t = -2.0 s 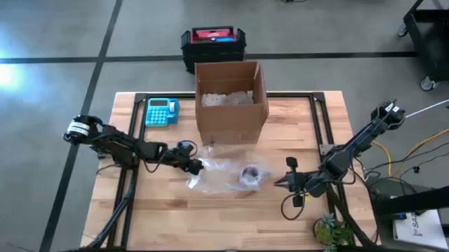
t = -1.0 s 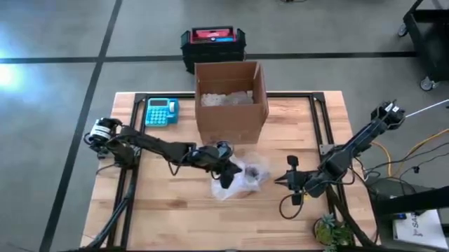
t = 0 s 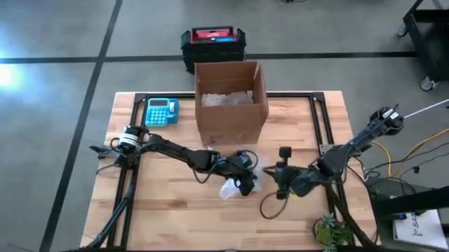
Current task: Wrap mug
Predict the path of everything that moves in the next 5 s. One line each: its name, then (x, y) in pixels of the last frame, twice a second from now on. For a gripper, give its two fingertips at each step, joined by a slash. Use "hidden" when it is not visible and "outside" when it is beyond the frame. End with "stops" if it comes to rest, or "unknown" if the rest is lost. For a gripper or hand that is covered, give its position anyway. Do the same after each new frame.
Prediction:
left gripper: (257, 178)/(257, 176) (257, 178)/(257, 176) (247, 177)/(247, 167) (233, 182)/(234, 168) (230, 186)/(232, 178) (245, 181)/(246, 179) (249, 181)/(249, 179) (253, 181)/(253, 178) (253, 182)/(253, 180) stops
right gripper: (262, 169)/(262, 171) (249, 175)/(249, 177) (250, 175)/(250, 177) (250, 175)/(250, 177) (250, 175)/(250, 177) (250, 175)/(250, 178) (249, 177)/(249, 179) (248, 178)/(248, 180) (248, 178)/(248, 181) (248, 179)/(248, 182) (249, 170)/(250, 177)

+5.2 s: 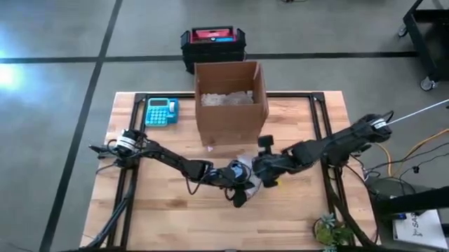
bubble wrap sheet: (249, 176) (251, 176) (251, 176) (251, 176) (251, 176) (251, 177) (252, 179) (254, 179) (256, 180) stops
left gripper: (255, 186)/(255, 184) (255, 186)/(255, 184) (255, 186)/(255, 184) (255, 186)/(255, 184) (255, 187)/(255, 185) (255, 187)/(255, 185) (255, 186)/(256, 182) (258, 184)/(260, 174) (262, 180)/(262, 176) stops
right gripper: (251, 161)/(253, 172) (244, 165)/(246, 169) (246, 169)/(247, 172) (247, 169)/(248, 172) (249, 169)/(249, 172) (250, 171)/(250, 174) (251, 180)/(251, 183) stops

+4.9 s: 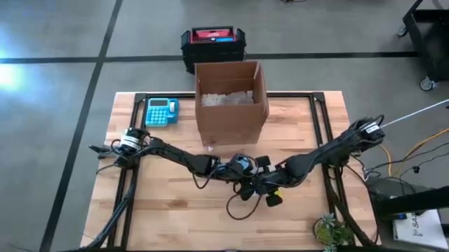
left gripper: (262, 179)/(262, 176) (260, 180)/(260, 177) (260, 180)/(260, 178) (259, 181)/(259, 178) (259, 182)/(259, 180) (260, 182)/(260, 180) (258, 185)/(258, 180) (255, 192)/(257, 179) (258, 190)/(259, 180) (259, 187)/(260, 182) (261, 186)/(262, 183)
right gripper: (250, 181)/(251, 184) (249, 181)/(250, 184) (256, 175)/(256, 178) (260, 171)/(261, 174) (259, 173)/(259, 176) (255, 180)/(255, 183) (253, 185)/(254, 187) (254, 185)/(255, 187) (252, 187)/(253, 189) (255, 186)/(256, 189) (257, 185)/(258, 188)

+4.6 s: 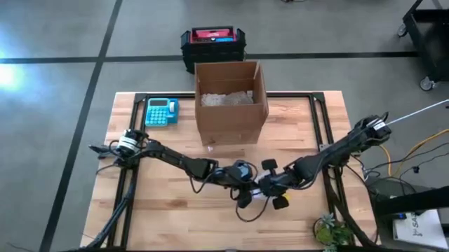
right gripper: (256, 186)/(257, 188) (257, 184)/(258, 187) (258, 182)/(259, 186) (257, 183)/(260, 189) (260, 178)/(266, 192) (258, 177)/(264, 193) (255, 178)/(261, 194) stops

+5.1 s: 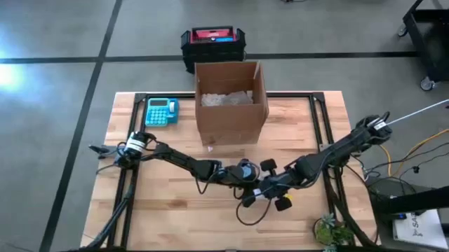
mug: (262, 186) (262, 186) (263, 186) (262, 182) (260, 163) (257, 144) (247, 94) (236, 89) hidden hidden hidden
bubble wrap sheet: (262, 186) (262, 186) (263, 186) (262, 182) (259, 163) (256, 144) (247, 94) (236, 89) (231, 99) (229, 106) (229, 106)
left gripper: (265, 185)/(265, 183) (264, 186)/(265, 183) (264, 187)/(265, 184) (262, 188)/(263, 185) (254, 190)/(254, 187) (246, 191)/(246, 189) (243, 192)/(243, 190) (242, 190)/(242, 187) (243, 187)/(243, 185) (245, 183)/(245, 182) (238, 172)/(238, 171)
right gripper: (253, 181)/(260, 197) (256, 181)/(263, 196) (259, 181)/(265, 196) (261, 177)/(267, 193) (259, 160)/(264, 175) (257, 142)/(261, 157) (249, 92)/(247, 106) (236, 84)/(234, 98) (241, 83)/(240, 97) (257, 93)/(257, 106) (272, 119)/(273, 126)

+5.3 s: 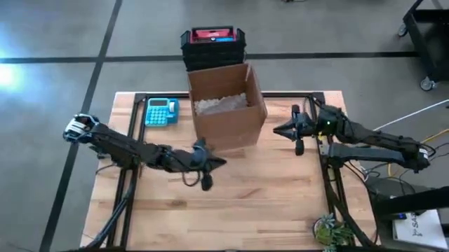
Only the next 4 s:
left gripper: (227, 162)/(227, 161) (211, 156)/(211, 154) (196, 149)/(196, 148) (186, 143)/(186, 141) (177, 140)/(177, 139) (177, 139)/(177, 137) (179, 141)/(179, 140) (181, 143)/(181, 142) (182, 145)/(182, 143)
right gripper: (273, 130)/(273, 132) (276, 134)/(276, 136) (279, 139)/(279, 140) (279, 143)/(279, 144) (279, 147)/(279, 148) (283, 136)/(283, 137) (282, 138)/(282, 140) stops

